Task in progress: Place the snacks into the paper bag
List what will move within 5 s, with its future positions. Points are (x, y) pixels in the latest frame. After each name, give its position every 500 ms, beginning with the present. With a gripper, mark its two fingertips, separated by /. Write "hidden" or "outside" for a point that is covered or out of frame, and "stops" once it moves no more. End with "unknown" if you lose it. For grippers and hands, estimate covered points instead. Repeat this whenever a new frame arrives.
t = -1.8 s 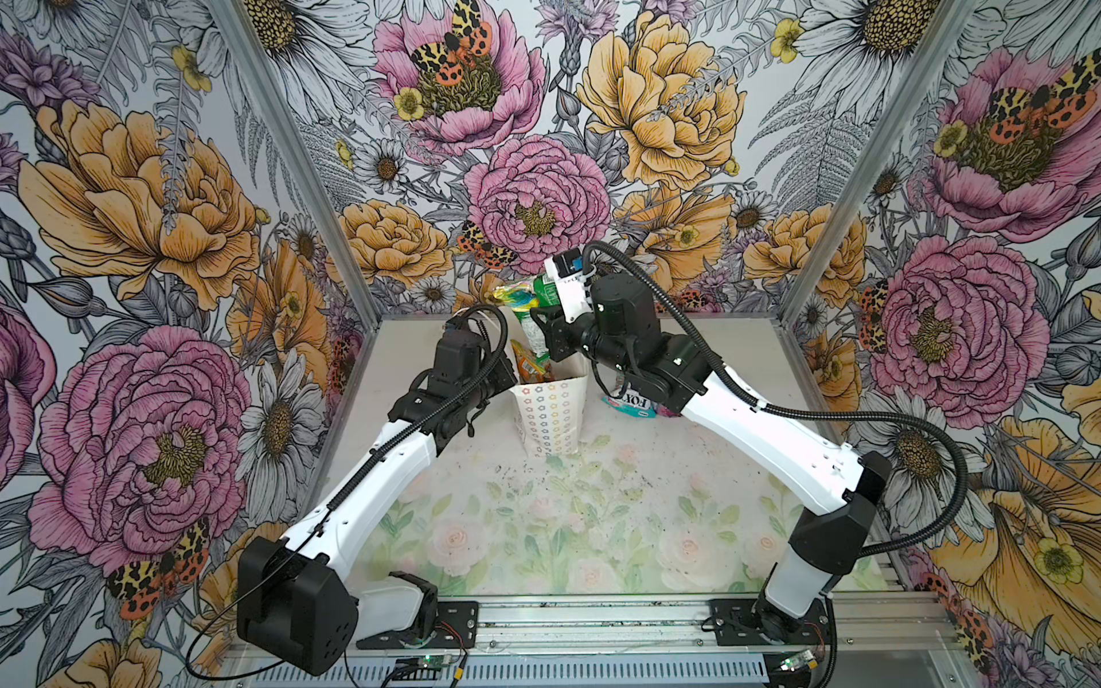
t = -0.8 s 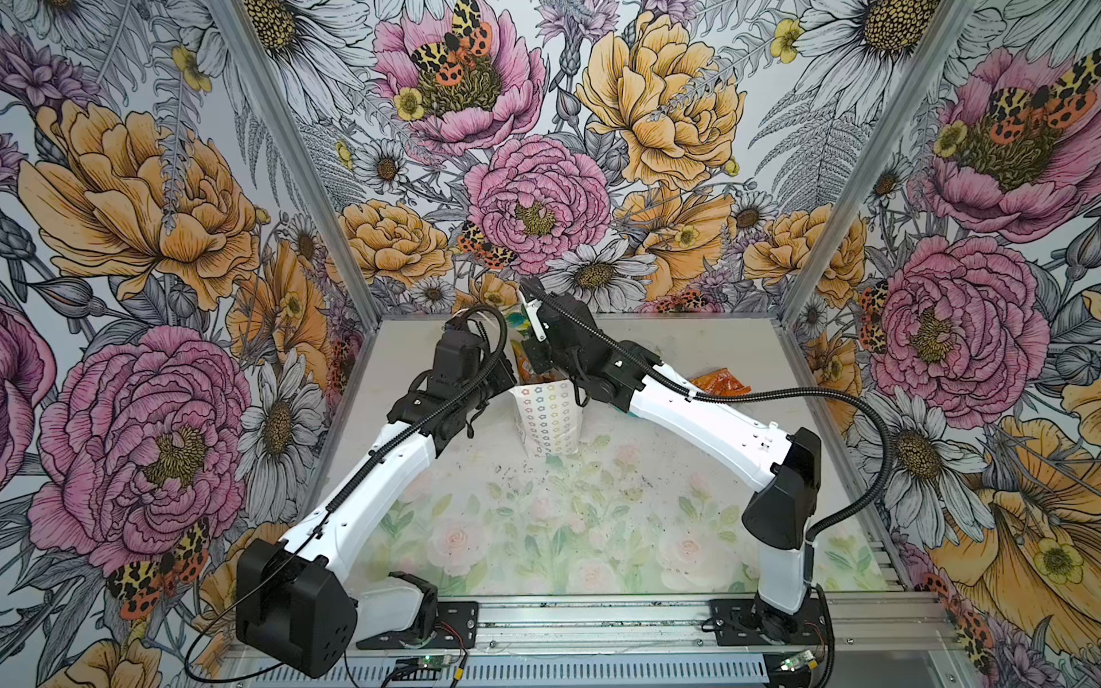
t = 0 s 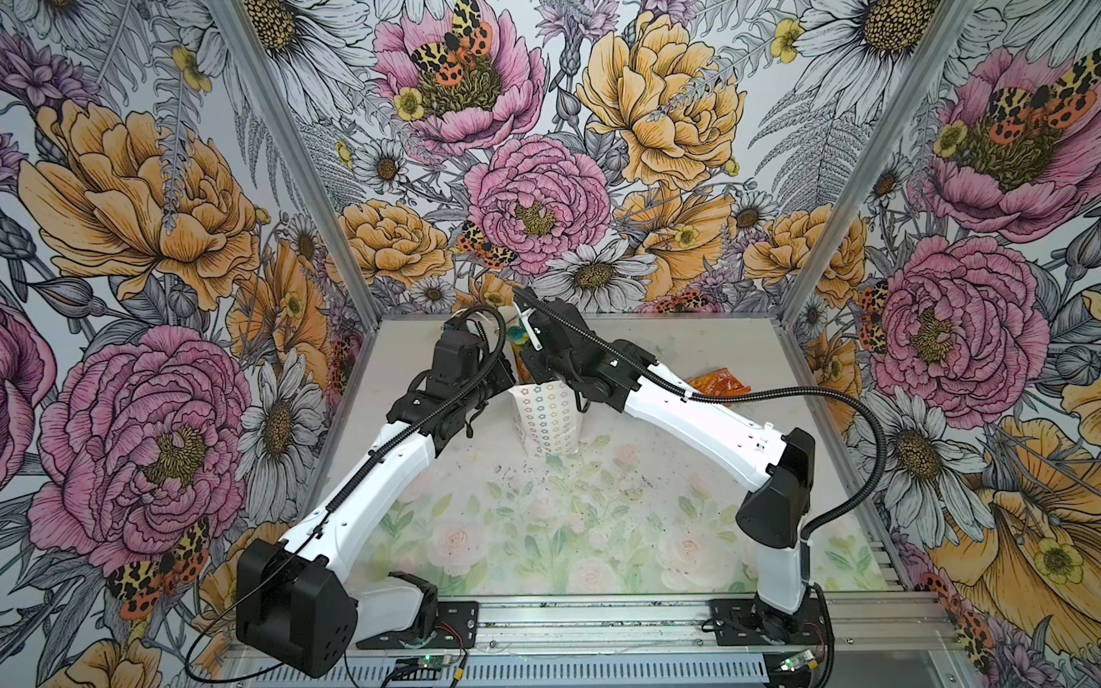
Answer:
green snack packet: (528, 353) (527, 356) (525, 358) (525, 358) (534, 364) (545, 370) (549, 371) stops
robot's right gripper: (532, 341)/(539, 337) (526, 349)/(533, 344) (519, 356)/(530, 349) (517, 354)/(536, 345) (522, 350)/(544, 339) (528, 343)/(552, 332) (540, 331)/(566, 321) (577, 322)/(612, 312) (613, 320)/(662, 315) (658, 332)/(703, 343) (675, 343)/(717, 364)

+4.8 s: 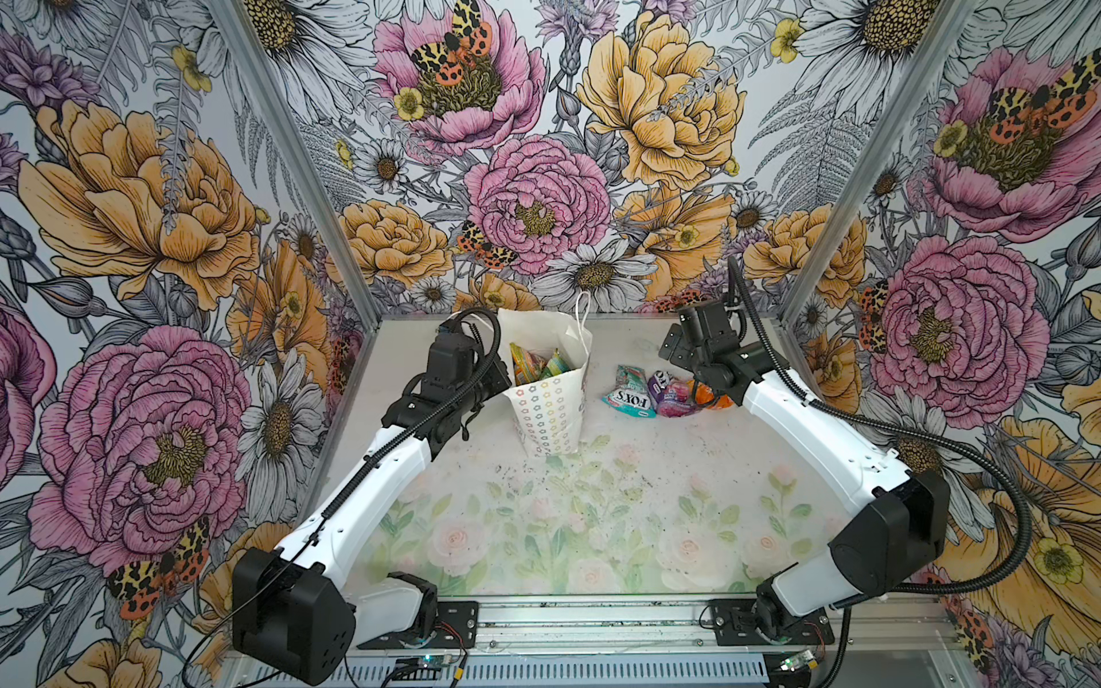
orange snack packet: (717, 389) (717, 389) (717, 389) (717, 389) (717, 389) (716, 392) (714, 394) (714, 392) (716, 380) (710, 349) (686, 308)
robot's right gripper: (673, 340)/(718, 359) (689, 352)/(728, 379) (701, 369)/(732, 400) (705, 376)/(734, 407) (704, 370)/(732, 401) (706, 379)/(734, 409) (705, 385)/(729, 408) (710, 391)/(720, 402) (716, 379)/(725, 389) (709, 345)/(718, 355) (678, 304)/(689, 309)

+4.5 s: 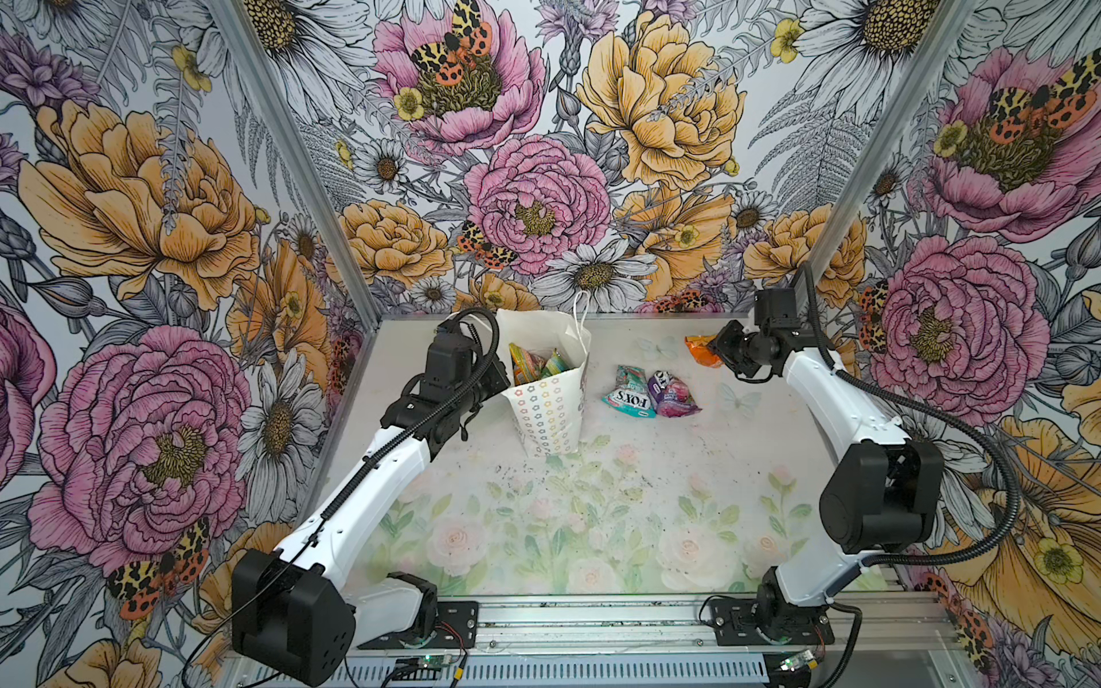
orange snack packet: (710, 349) (686, 308) (646, 292) (582, 298) (555, 305) (537, 318) (526, 344) (526, 346) (526, 347) stops
robot's right gripper: (709, 345)/(718, 355) (678, 304)/(689, 309) (634, 292)/(647, 289) (571, 303)/(584, 297) (539, 317)/(553, 310) (535, 318)/(548, 310) (524, 341)/(536, 332) stops

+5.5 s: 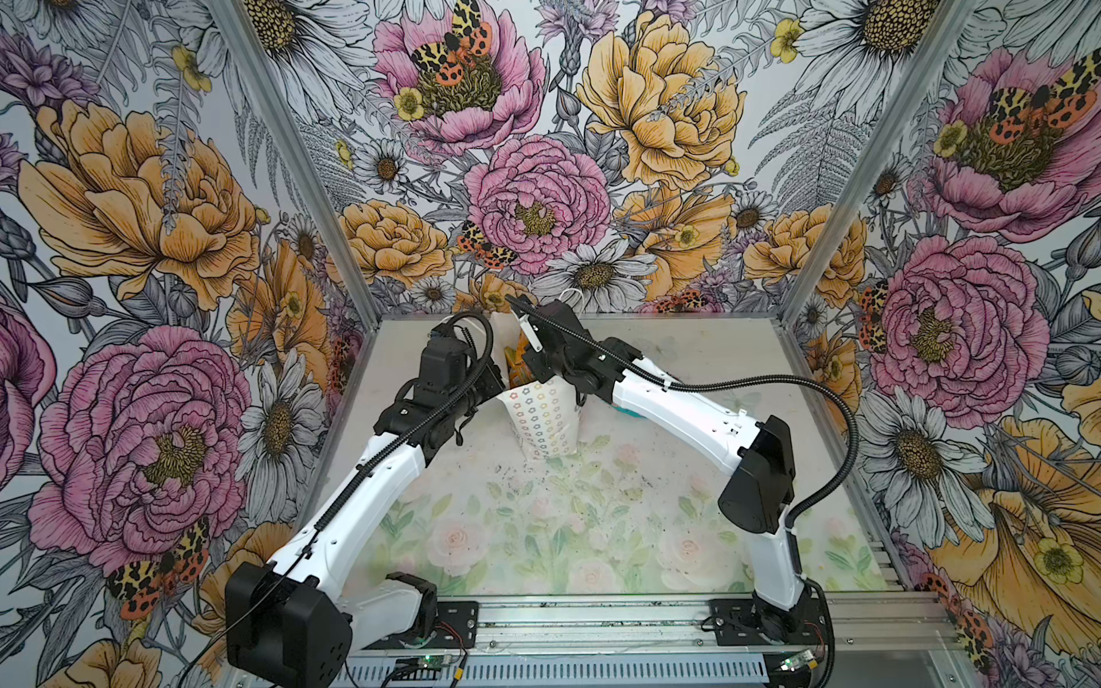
white patterned paper bag: (538, 385) (538, 386) (538, 387) (538, 387) (538, 387) (538, 387) (535, 387) (516, 391) (508, 394) (515, 395) (520, 395)
orange snack packet: (525, 359) (524, 365) (525, 369) (527, 368) (530, 368) (534, 368) (543, 366) (514, 368) (491, 366) stops
robot's left gripper: (498, 369)/(498, 369) (497, 369)/(497, 369) (497, 369)/(497, 369) (497, 369)/(497, 369) (497, 369)/(497, 369) (497, 370)/(497, 370) (493, 370)/(493, 370) (461, 383)/(461, 383) (445, 394)/(445, 394) (458, 383)/(458, 383) (476, 371)/(476, 371)
robot's right gripper: (531, 347)/(543, 338) (534, 357)/(546, 348) (533, 367)/(546, 356) (526, 360)/(549, 342) (521, 359)/(546, 340) (512, 357)/(538, 338) (543, 325)/(575, 309) (597, 315)/(634, 305) (631, 334)/(672, 329) (652, 359)/(694, 362) (656, 373)/(696, 379)

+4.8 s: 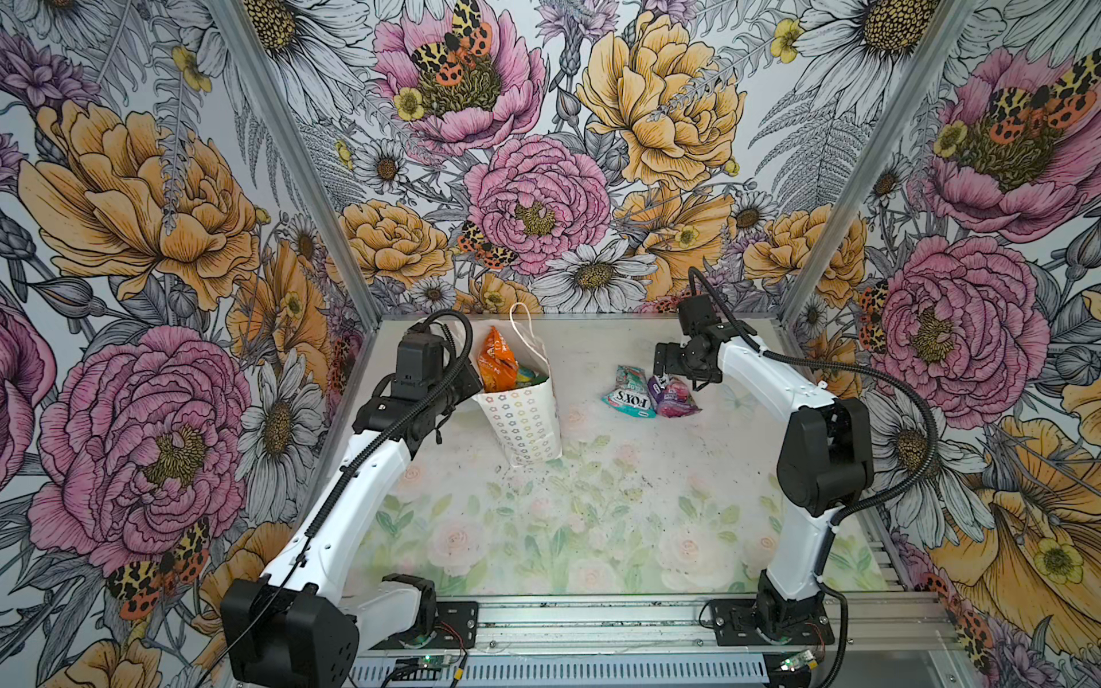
purple snack packet: (673, 394) (673, 394) (673, 394) (672, 395) (671, 396) (672, 372) (661, 330) (619, 300) (543, 308) (494, 315) (484, 323)
robot's right gripper: (658, 367)/(699, 373) (653, 384)/(691, 389) (656, 395)/(692, 397) (661, 400)/(689, 401) (666, 399)/(679, 400) (670, 383)/(681, 384) (668, 328)/(677, 329) (614, 303)/(621, 302) (541, 306)/(548, 303) (491, 319)/(498, 316) (486, 324)/(492, 322)

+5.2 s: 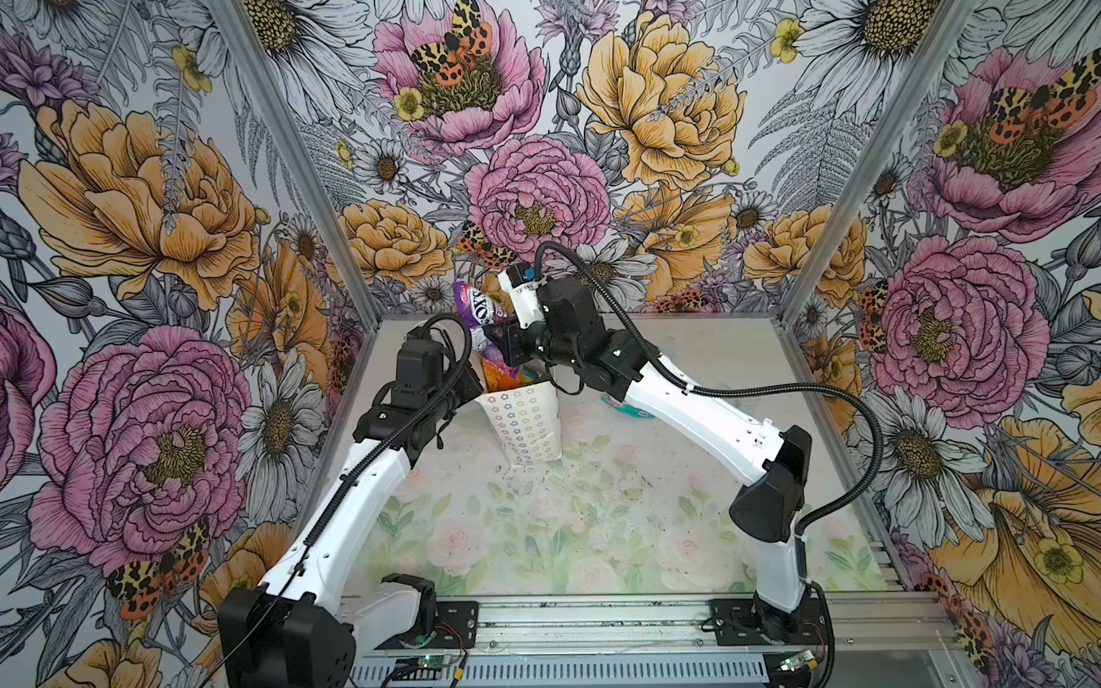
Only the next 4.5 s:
purple snack packet: (483, 329) (487, 336) (493, 341) (495, 346) (494, 360) (509, 367) (506, 383) stops
robot's right gripper: (487, 328)/(493, 326) (493, 333)/(500, 330) (505, 338)/(511, 335) (510, 343)/(516, 340) (506, 360)/(517, 354) (501, 354)/(522, 342) (505, 341)/(526, 329) (555, 331)/(591, 312) (621, 326)/(671, 323) (647, 338)/(691, 347)

